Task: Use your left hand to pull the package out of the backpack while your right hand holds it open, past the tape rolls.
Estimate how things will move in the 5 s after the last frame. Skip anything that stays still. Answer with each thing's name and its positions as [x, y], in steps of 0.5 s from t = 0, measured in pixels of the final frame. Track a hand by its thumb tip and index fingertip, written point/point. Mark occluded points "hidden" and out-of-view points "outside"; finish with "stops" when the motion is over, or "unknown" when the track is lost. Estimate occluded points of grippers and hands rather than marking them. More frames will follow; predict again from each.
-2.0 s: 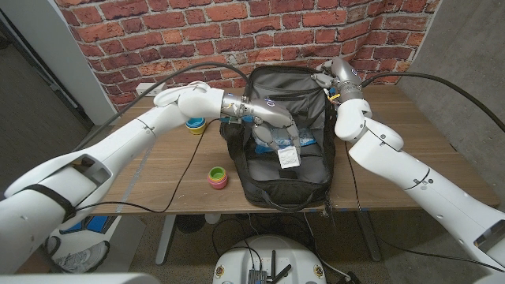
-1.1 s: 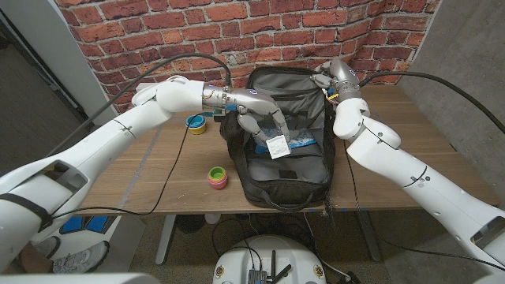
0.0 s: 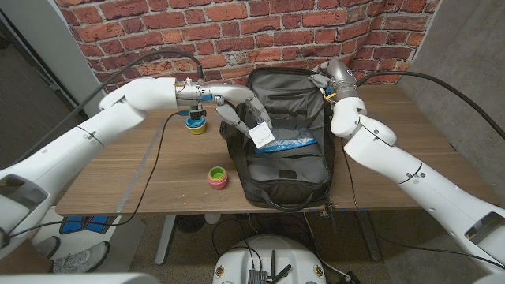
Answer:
small white box: [262, 135] [253, 126] [241, 119] [231, 116] [224, 116] [217, 117] [213, 119] [210, 123] [208, 127] [207, 130] [205, 131]
left robot hand: [252, 137]/[271, 128] [242, 130]/[261, 118] [231, 124]/[249, 110] [221, 120]/[238, 106] [212, 119]/[230, 107] [206, 120]/[223, 108] [202, 122]/[219, 111] [199, 125]/[216, 115] [198, 128]/[215, 119] [196, 131]/[214, 123] [195, 132]/[212, 124]
right robot hand: [309, 77]/[313, 70] [307, 77]/[312, 69] [307, 76]/[312, 69] [308, 75]/[312, 67] [309, 74]/[312, 66] [310, 74]/[314, 66] [313, 78]/[317, 70] [317, 85]/[320, 77] [319, 93]/[322, 85] [321, 102]/[324, 94] [325, 112]/[327, 105]

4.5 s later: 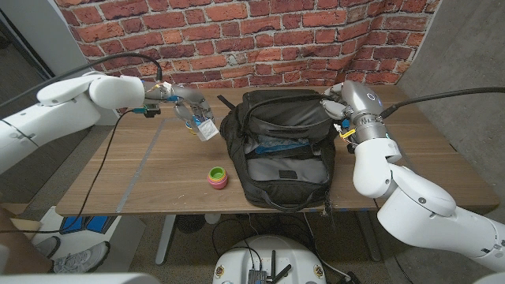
right robot hand: [321, 102]/[324, 94] [325, 112]/[327, 105] [328, 123]/[330, 115] [330, 133]/[331, 123] [330, 142]/[331, 128] [329, 150]/[331, 132] [330, 162]/[333, 135] [334, 167]/[337, 136] [345, 152]/[348, 119] [348, 154]/[352, 122] [348, 160]/[353, 131]

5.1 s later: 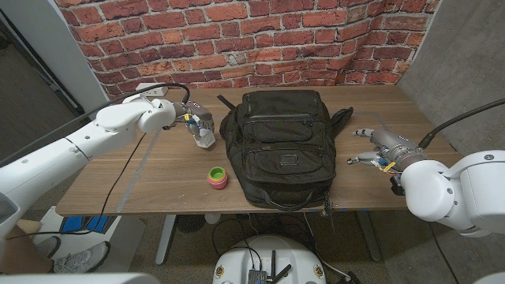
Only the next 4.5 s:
left robot hand: [197, 138]/[213, 132] [200, 138]/[215, 129] [204, 137]/[217, 127] [207, 136]/[219, 125] [211, 131]/[218, 117] [215, 125]/[219, 113] [218, 118]/[219, 107] [221, 111]/[219, 100] [221, 105]/[218, 95] [220, 100]/[215, 91]
right robot hand: [348, 162]/[353, 133] [345, 156]/[351, 129] [343, 150]/[349, 125] [340, 144]/[346, 121] [339, 133]/[346, 112] [340, 124]/[347, 107] [342, 118]/[349, 102] [342, 110]/[349, 97] [343, 105]/[349, 94] [344, 99]/[350, 92]

